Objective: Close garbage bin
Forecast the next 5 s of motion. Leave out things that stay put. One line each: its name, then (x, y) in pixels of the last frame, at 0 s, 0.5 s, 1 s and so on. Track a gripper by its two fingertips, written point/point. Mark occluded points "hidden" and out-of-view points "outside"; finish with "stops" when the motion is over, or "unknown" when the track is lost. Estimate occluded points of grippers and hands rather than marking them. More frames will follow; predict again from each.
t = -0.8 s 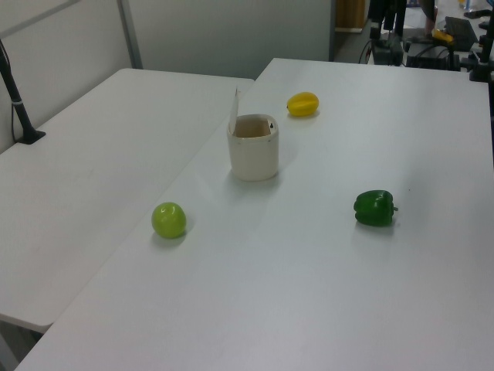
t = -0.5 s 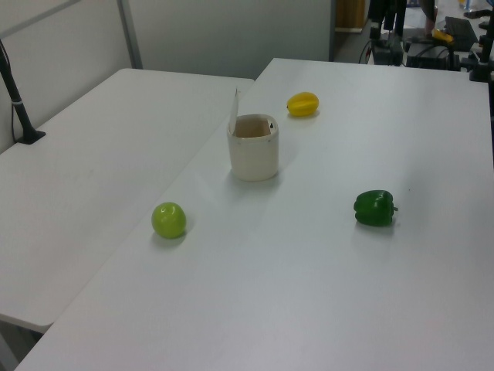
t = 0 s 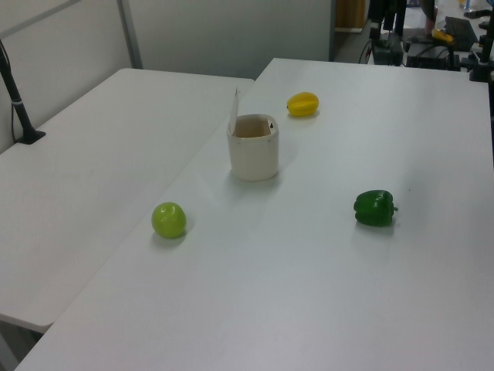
gripper: (387, 31)/(374, 39) (386, 29)/(372, 37) (376, 28)/(364, 36) (354, 38)/(353, 38) (336, 53)/(336, 53) (316, 64)/(316, 64) (275, 58)/(275, 58) (250, 67)/(250, 67) (244, 71)/(243, 71) (235, 72)/(235, 72) (233, 81)/(233, 81)

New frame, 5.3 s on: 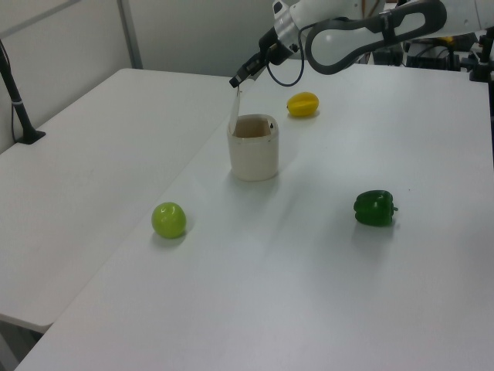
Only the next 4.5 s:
white garbage bin lid: (235, 112) (236, 112) (245, 116) (251, 124) stops
gripper: (233, 84)/(232, 84) (233, 86)/(233, 86) (247, 103)/(247, 103) (256, 116)/(256, 116) (261, 119)/(261, 119) (263, 123)/(263, 123) (263, 122)/(263, 123) (281, 96)/(280, 96) (342, 76)/(342, 76) (391, 61)/(390, 61)

